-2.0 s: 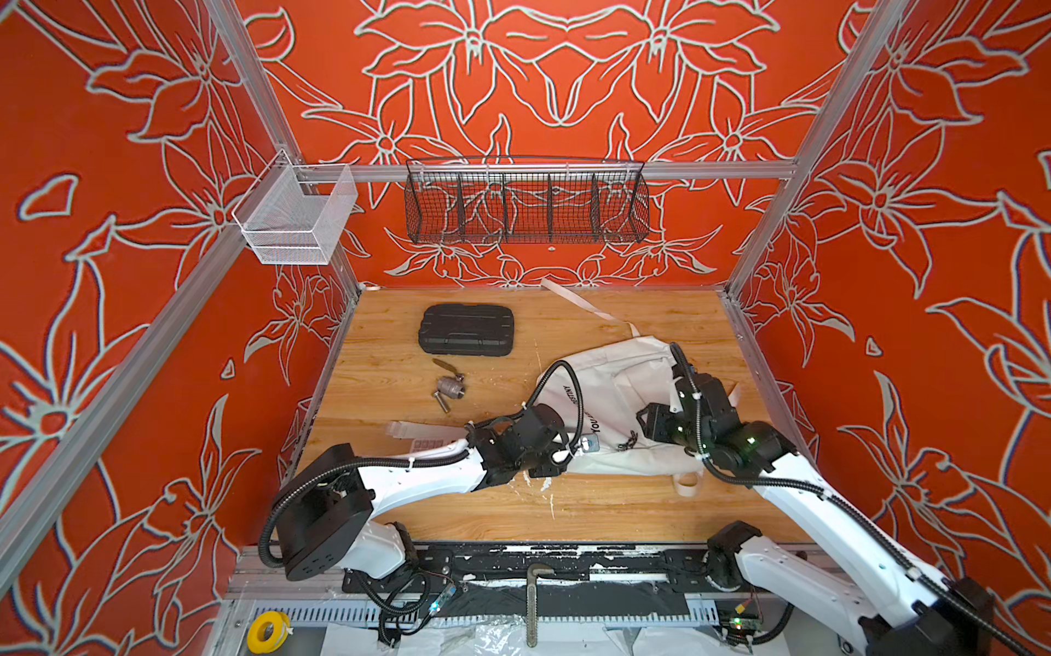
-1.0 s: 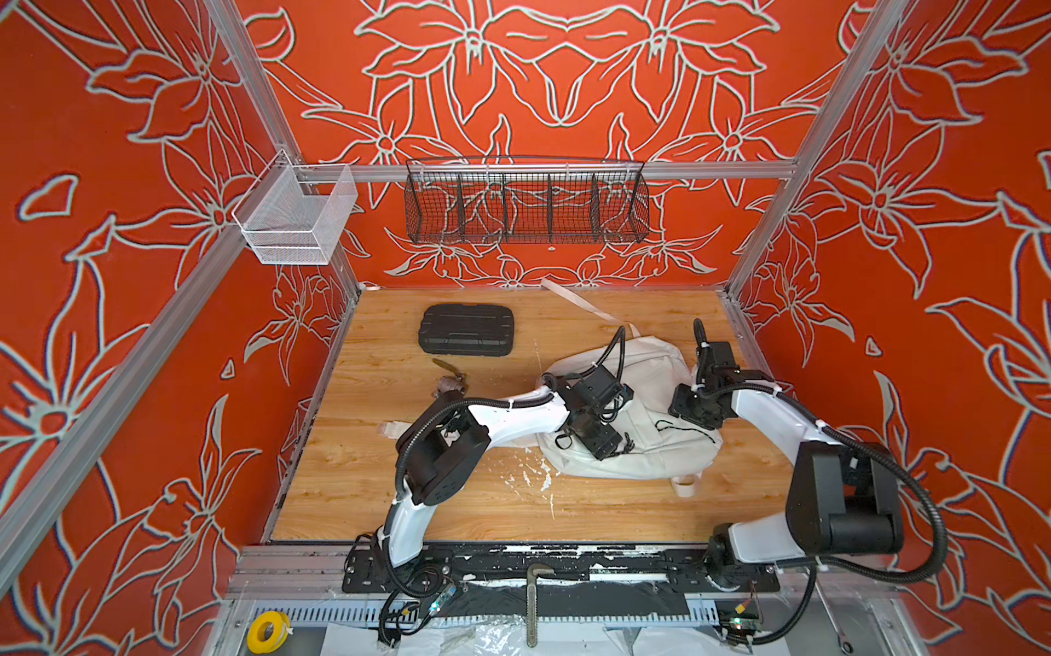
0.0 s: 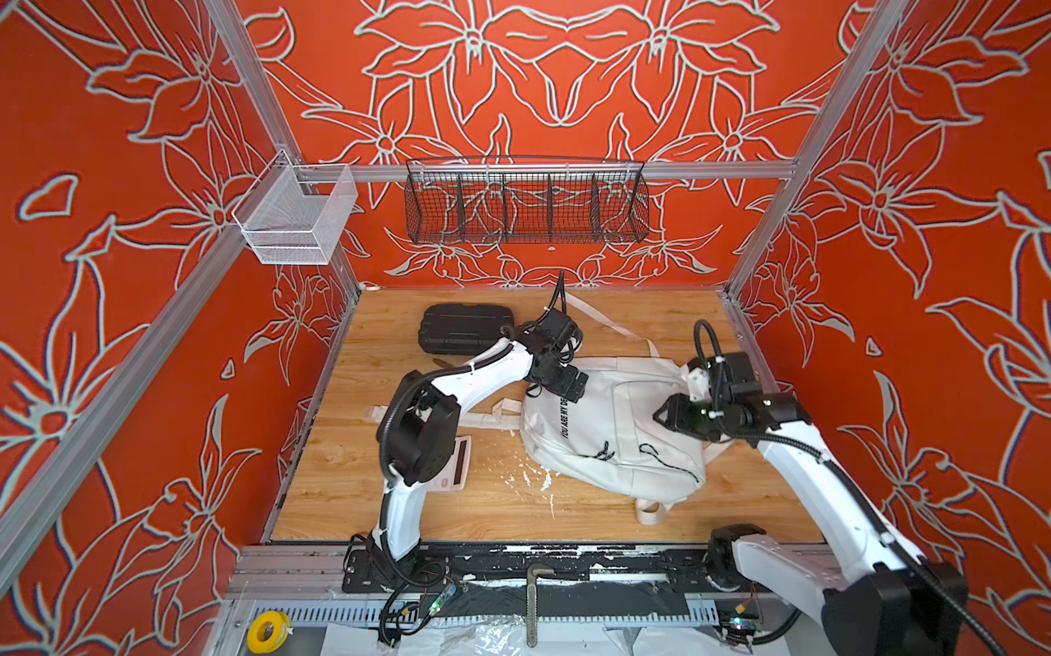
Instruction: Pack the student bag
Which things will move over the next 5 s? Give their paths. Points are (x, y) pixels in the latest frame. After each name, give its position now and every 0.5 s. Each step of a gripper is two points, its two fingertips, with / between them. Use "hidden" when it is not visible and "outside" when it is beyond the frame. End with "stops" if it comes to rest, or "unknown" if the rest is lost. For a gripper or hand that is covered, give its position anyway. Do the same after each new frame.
white backpack: (614, 425) (613, 414) (612, 403) (610, 396) (609, 393) (608, 392) (606, 391) (605, 391) (604, 396) (604, 404) (601, 408)
left gripper: (571, 400)/(580, 394) (556, 400)/(564, 395) (540, 399)/(548, 396) (542, 402)/(550, 399) (566, 411)/(572, 406) (572, 424)/(578, 419) (571, 428)/(576, 424) (566, 431)/(571, 426) (561, 435)/(566, 430) (557, 439)/(562, 434) (571, 454)/(579, 445)
right gripper: (654, 417)/(662, 425) (648, 425)/(656, 432) (642, 433)/(649, 440) (633, 431)/(640, 438) (623, 418)/(629, 425) (624, 417)/(630, 424) (622, 412)/(628, 418) (620, 394)/(627, 400) (619, 391)/(626, 398) (616, 401)/(623, 408) (610, 408)/(616, 413)

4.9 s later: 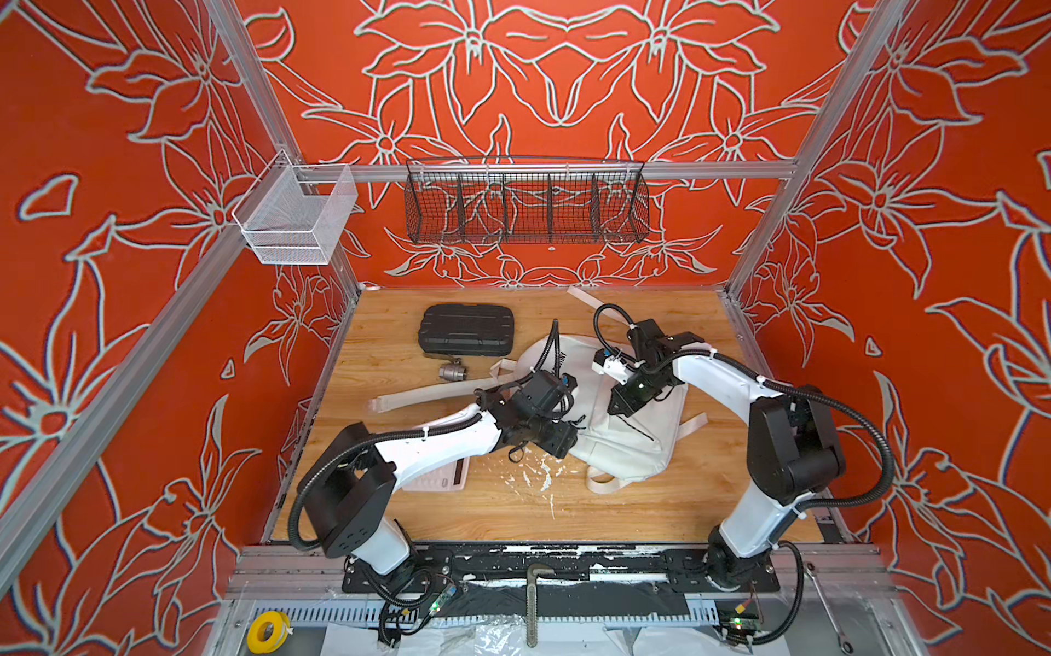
left gripper: (565, 454)/(573, 446) (594, 451)/(602, 443) (601, 452)/(609, 444) (593, 456)/(599, 449) (587, 461)/(593, 455) (584, 461)/(589, 455) (582, 461)/(587, 454) (581, 461)/(586, 454) (583, 446)/(593, 436) (540, 436)/(549, 426) (562, 433)/(570, 425)
right gripper: (609, 408)/(616, 413) (612, 408)/(618, 413) (613, 410)/(620, 415) (614, 412)/(621, 417) (616, 401)/(622, 404) (620, 392)/(626, 395) (625, 367)/(631, 370) (624, 361)/(631, 364) (644, 333)/(650, 343) (624, 385)/(632, 395) (614, 399)/(622, 405)

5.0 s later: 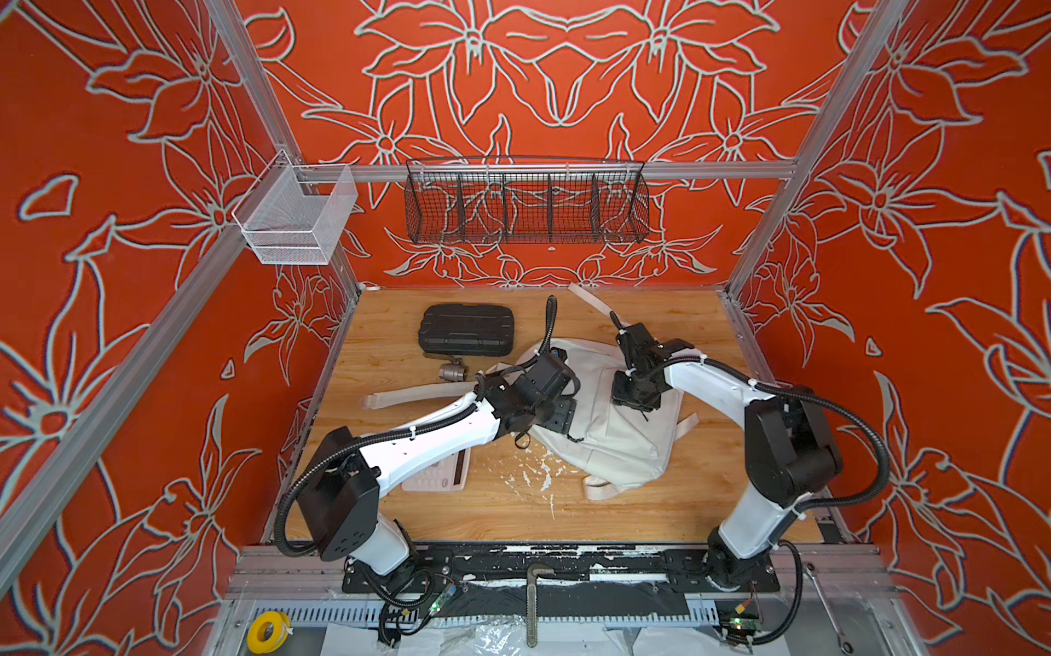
white backpack: (599, 410) (593, 407) (585, 405) (595, 407) (619, 413) (624, 412) (614, 417) stops
pink calculator: (437, 464) (437, 464) (437, 464) (437, 464) (437, 464) (437, 464) (437, 464) (437, 464) (438, 466) (488, 435) (494, 433)
left gripper: (562, 433)/(570, 425) (566, 436)/(574, 428) (568, 440)/(576, 431) (564, 432)/(572, 424) (544, 420)/(552, 413) (519, 425)/(529, 418) (460, 451)/(483, 444) (457, 459)/(486, 456) (457, 458)/(486, 456) (501, 428)/(526, 427) (497, 416)/(524, 409)
right gripper: (614, 399)/(622, 405) (599, 391)/(605, 396) (588, 392)/(594, 397) (593, 397)/(599, 401) (614, 402)/(621, 405) (631, 390)/(637, 394) (629, 402)/(636, 405) stops

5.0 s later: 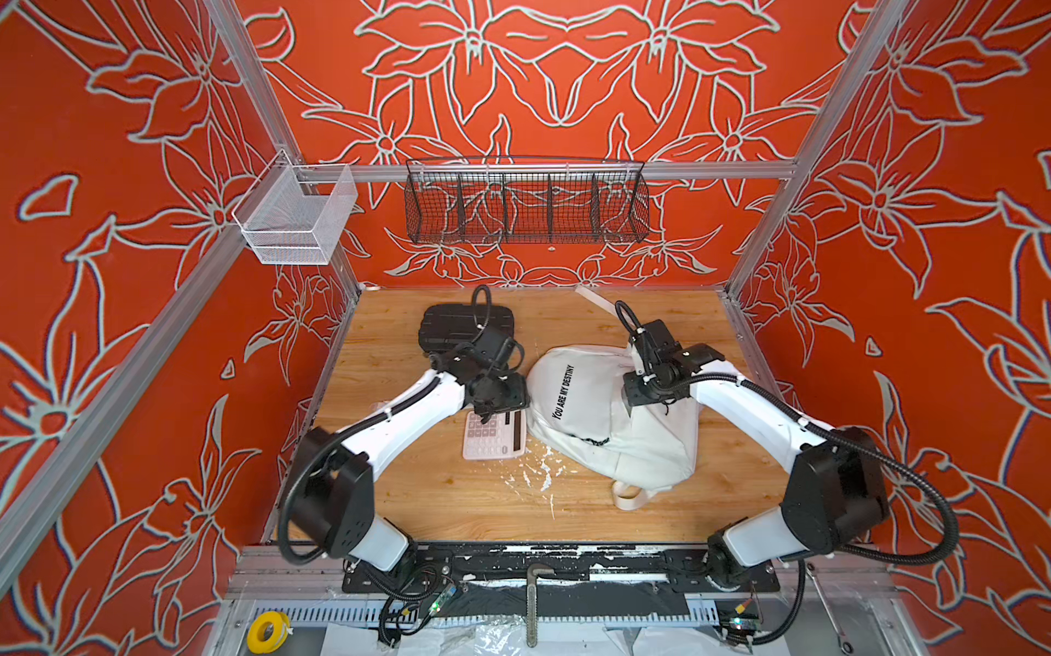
pink calculator: (494, 433) (494, 433) (494, 433) (495, 433) (503, 430) (504, 430) (504, 430) (502, 431) (501, 429) (499, 412) (498, 396)
left gripper: (496, 415)/(524, 408) (501, 432)/(511, 421) (499, 442)/(509, 431) (470, 436)/(484, 423) (475, 435)/(497, 417) (476, 435)/(498, 418) (476, 435)/(498, 418) (476, 435)/(498, 418) (476, 434)/(498, 418) (480, 423)/(497, 411) (484, 413)/(496, 404)
right gripper: (629, 402)/(636, 405) (633, 398)/(640, 401) (644, 392)/(650, 395) (643, 394)/(650, 397) (636, 398)/(643, 403) (594, 388)/(612, 402) (542, 444)/(554, 454) (527, 439)/(538, 449) (524, 435)/(534, 445) (524, 421)/(535, 430) (524, 407)/(535, 415)

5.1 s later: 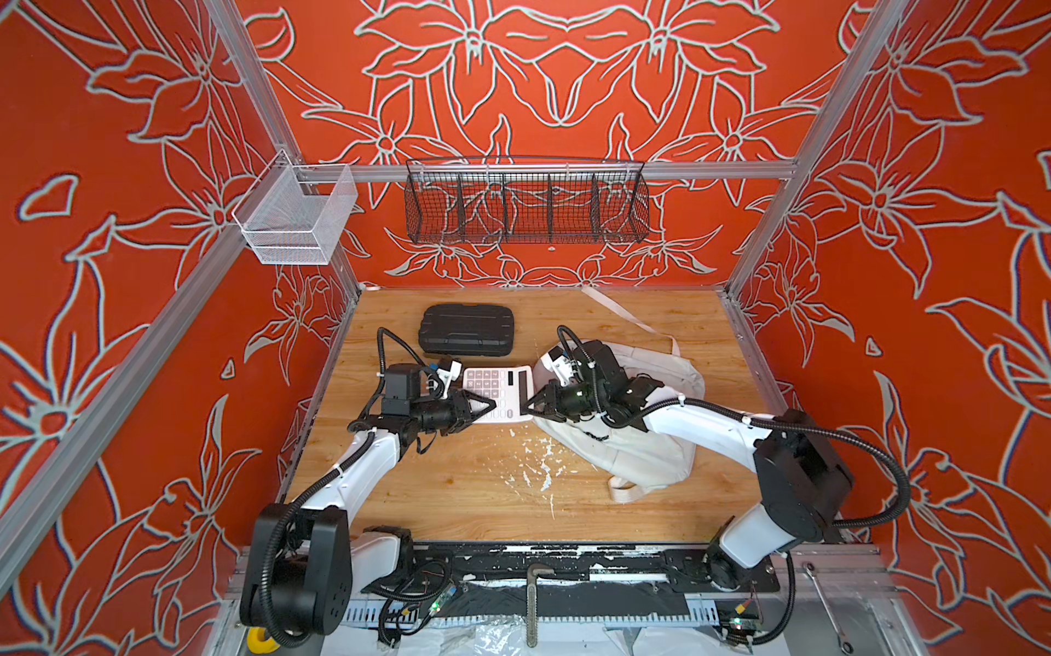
pink calculator: (498, 394) (514, 376) (534, 361) (562, 354) (567, 354) (573, 355) (585, 363) (608, 380) (604, 385) stops
left gripper: (484, 412)/(496, 403) (498, 395)/(510, 385) (516, 380)/(529, 370) (547, 371)/(559, 361) (552, 370)/(564, 361) (558, 369)/(569, 361) (571, 376)/(583, 369) (594, 390)/(606, 384) (596, 395)/(609, 390) (591, 400)/(604, 394) (599, 403)/(611, 395)
right gripper: (524, 405)/(535, 413) (552, 388)/(567, 400) (587, 379)/(602, 392) (635, 392)/(646, 399) (628, 393)/(638, 400) (624, 394)/(631, 401) (629, 395)/(636, 399) (634, 389)/(640, 394) (629, 389)/(636, 394) stops

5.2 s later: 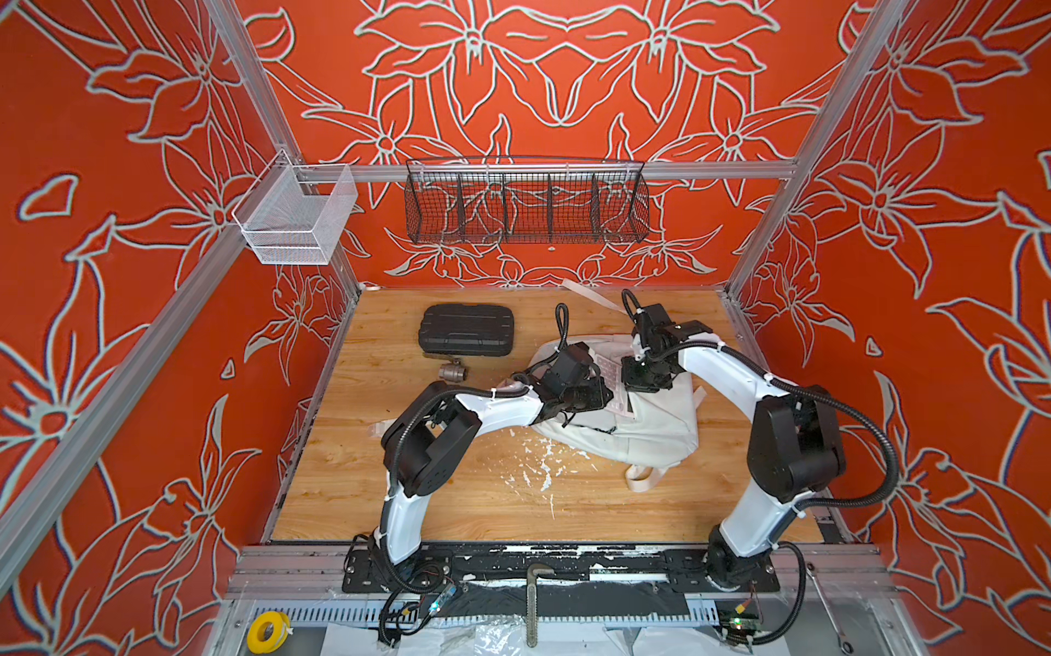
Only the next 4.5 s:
white backpack: (616, 400) (617, 400) (612, 396) (601, 398) (593, 403) stops

